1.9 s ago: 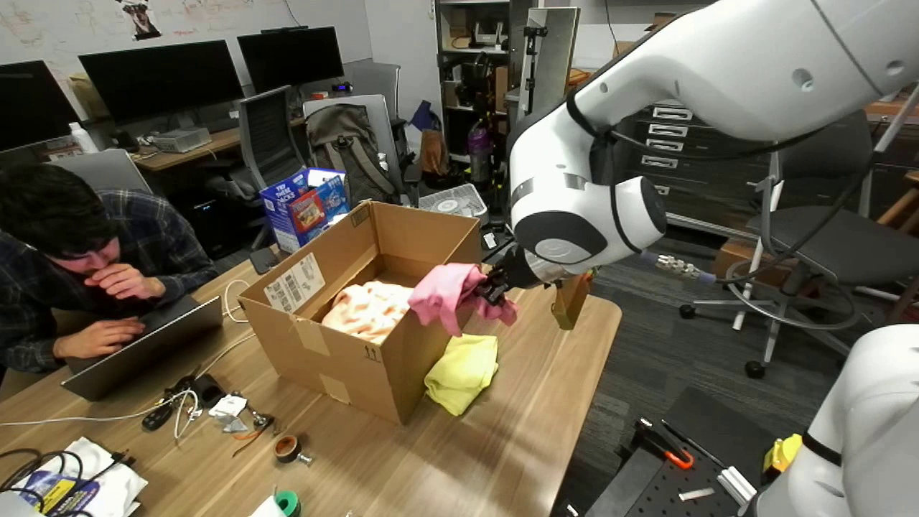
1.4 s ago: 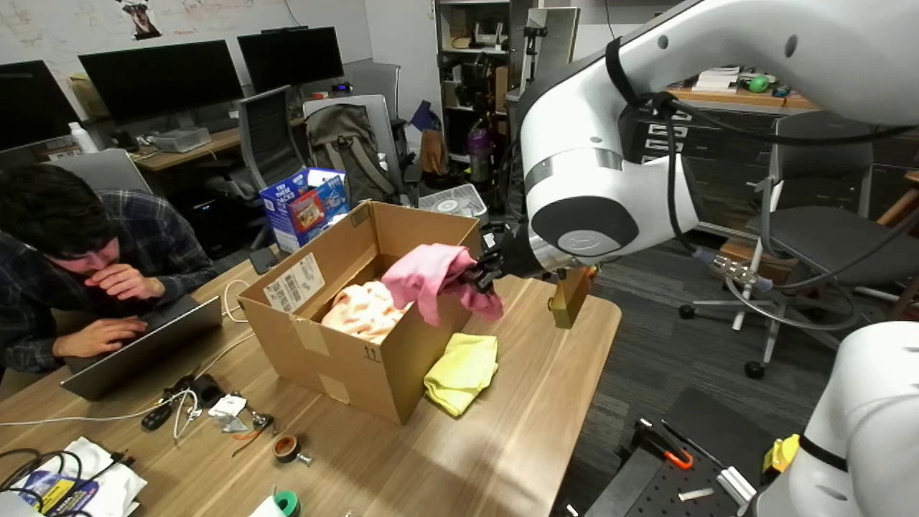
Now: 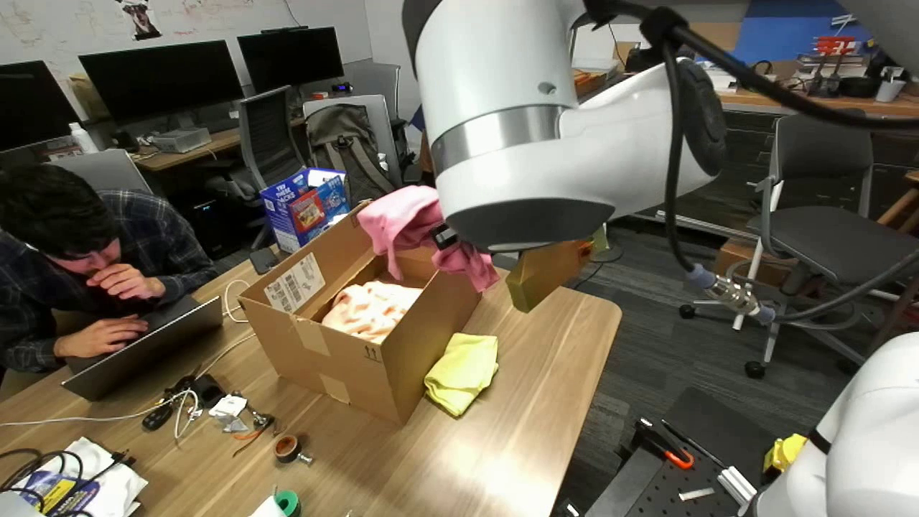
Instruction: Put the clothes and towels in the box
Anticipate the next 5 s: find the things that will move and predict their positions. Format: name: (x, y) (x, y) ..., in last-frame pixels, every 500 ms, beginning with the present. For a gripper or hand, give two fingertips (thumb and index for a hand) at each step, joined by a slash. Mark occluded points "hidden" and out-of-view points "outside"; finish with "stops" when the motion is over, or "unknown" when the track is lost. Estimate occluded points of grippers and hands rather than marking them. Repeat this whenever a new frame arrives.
pink cloth: (421, 234) hidden hidden hidden hidden (247, 188) hidden (360, 319) stops
gripper: (448, 226)/(442, 230) (440, 219)/(434, 223) (421, 243)/(414, 248) (344, 251)/(337, 254) (281, 236)/(272, 237) (249, 217)/(240, 217) (270, 175)/(262, 174) (306, 164)/(270, 159) (356, 181)/(302, 181) (410, 175)/(360, 177) (462, 168)/(415, 175)

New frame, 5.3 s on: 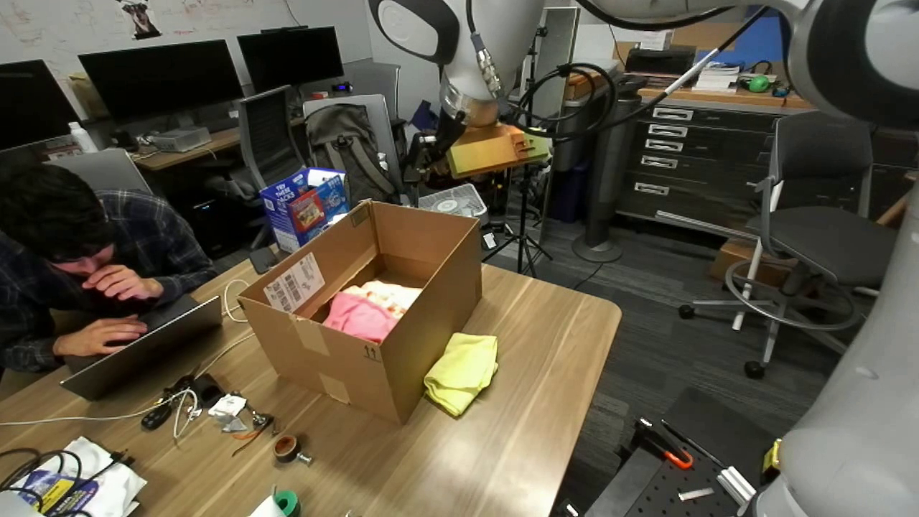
human hand on the right: (98, 281)/(82, 284) (98, 281)/(82, 284) (98, 281)/(82, 284) (96, 281)/(80, 283) (103, 285)/(92, 287) (149, 311)/(172, 318) (129, 301)/(138, 307) (109, 292)/(104, 297) (95, 284)/(79, 288) stops
gripper: (473, 165)/(428, 175) (495, 170)/(454, 186) (506, 187)/(470, 206) (517, 214)/(484, 237) (519, 240)/(489, 266) (513, 262)/(486, 289) (513, 274)/(486, 301) (509, 285)/(484, 311) (504, 298)/(481, 325) (503, 310)/(482, 338) (506, 326)/(485, 354)

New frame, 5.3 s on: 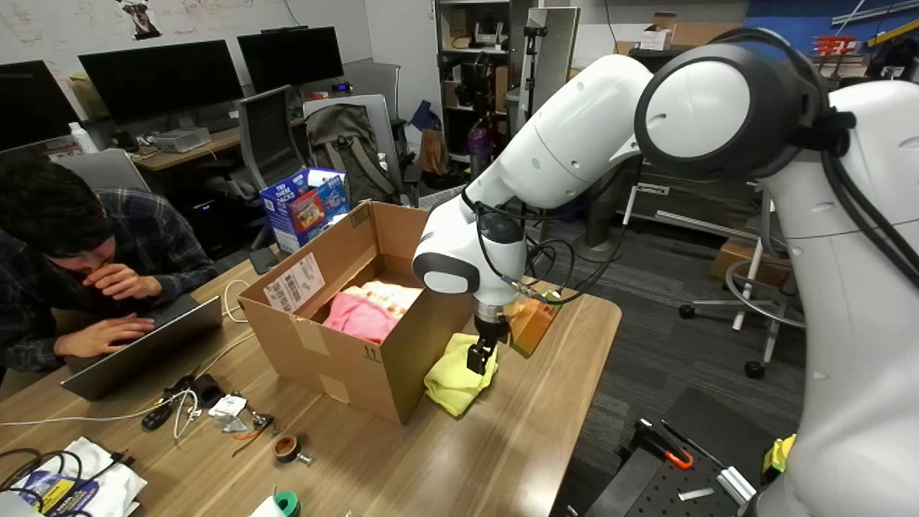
yellow towel: (461, 372) (461, 372) (461, 372) (461, 372) (461, 372) (461, 372) (459, 370) (457, 365) (457, 355) (460, 343) (464, 324)
human hand on the right: (98, 279)/(83, 281) (104, 274)/(92, 278) (111, 270)/(100, 274) (115, 268)/(107, 273) (116, 270)/(109, 274) (115, 269)/(108, 275) (115, 269)/(108, 276) (115, 270)/(107, 276) (115, 269)/(106, 274) stops
gripper: (502, 341)/(482, 371) (492, 365)/(472, 395) (479, 369)/(459, 397) (470, 363)/(451, 391) (475, 359)/(459, 388) (480, 364)/(465, 394) (476, 367)/(460, 396) (469, 357)/(453, 385) (467, 347)/(454, 367) (464, 345)/(460, 352) (470, 322)/(466, 328)

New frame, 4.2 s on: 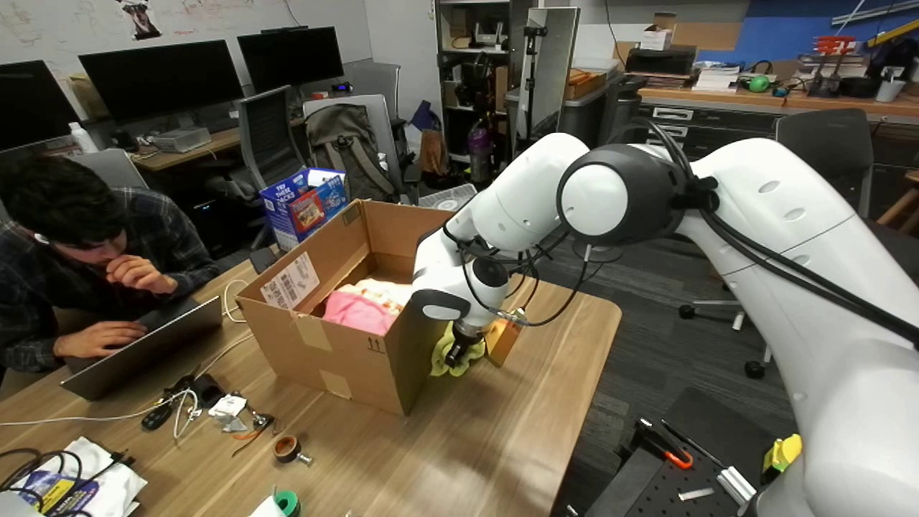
yellow towel: (458, 350) (462, 338) (465, 313) (468, 291) (458, 284) (427, 293) (372, 290) (364, 236) (353, 217) (346, 234) hidden
gripper: (465, 346)/(456, 361) (467, 339)/(463, 345) (472, 310)/(468, 315) (476, 287)/(472, 293) (466, 284)/(461, 290) (436, 295)/(430, 301) (382, 293)/(373, 296) (367, 231)/(358, 232) (366, 217)/(357, 218) (369, 256)/(340, 263) (402, 243)/(362, 254)

